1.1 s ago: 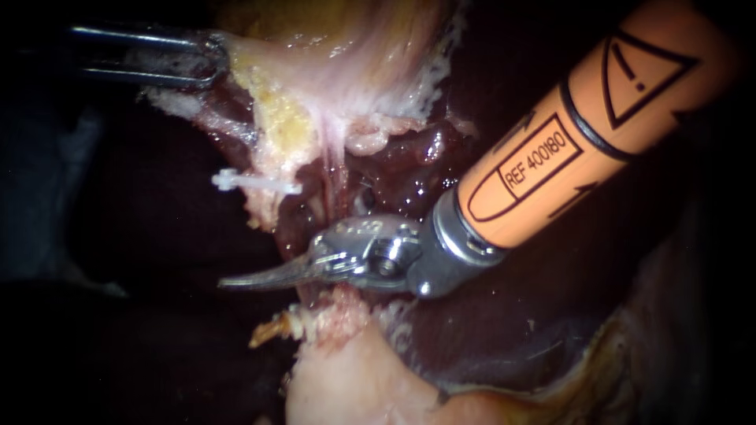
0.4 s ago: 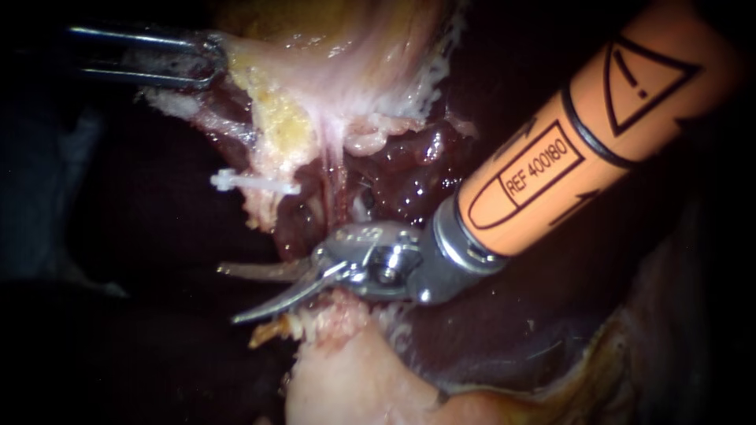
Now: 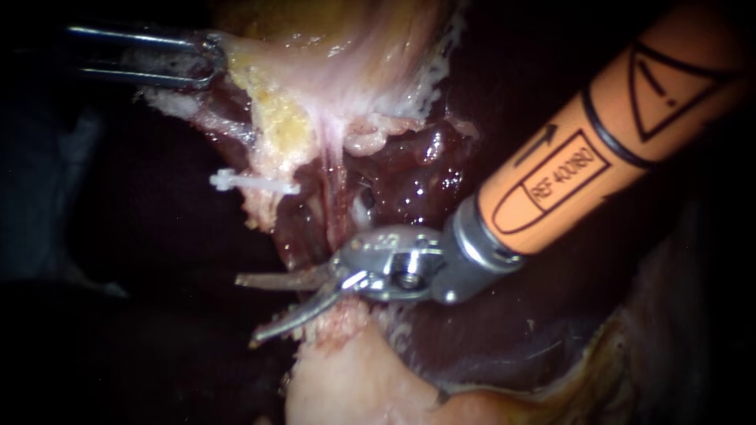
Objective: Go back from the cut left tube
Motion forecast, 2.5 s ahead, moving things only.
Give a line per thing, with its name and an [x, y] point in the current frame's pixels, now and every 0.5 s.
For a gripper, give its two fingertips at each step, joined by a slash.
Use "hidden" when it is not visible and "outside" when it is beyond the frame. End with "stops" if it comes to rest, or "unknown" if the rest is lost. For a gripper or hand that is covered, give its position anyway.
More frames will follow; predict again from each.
yellowish gallbladder: [331, 71] [331, 71] [331, 71] [332, 71] [339, 74] [348, 78]
white surgical clip: [254, 183] [254, 183] [254, 183] [256, 184] [271, 189] [294, 197]
left gripper: [222, 46]/[219, 76] [220, 48]/[216, 76] [219, 48]/[215, 77] [221, 49]/[217, 79] [240, 56]/[236, 84] [272, 66]/[268, 92]
right gripper: [235, 280]/[253, 341] [367, 244]/[385, 319] [458, 223]/[475, 304] [476, 209]/[490, 289] stops

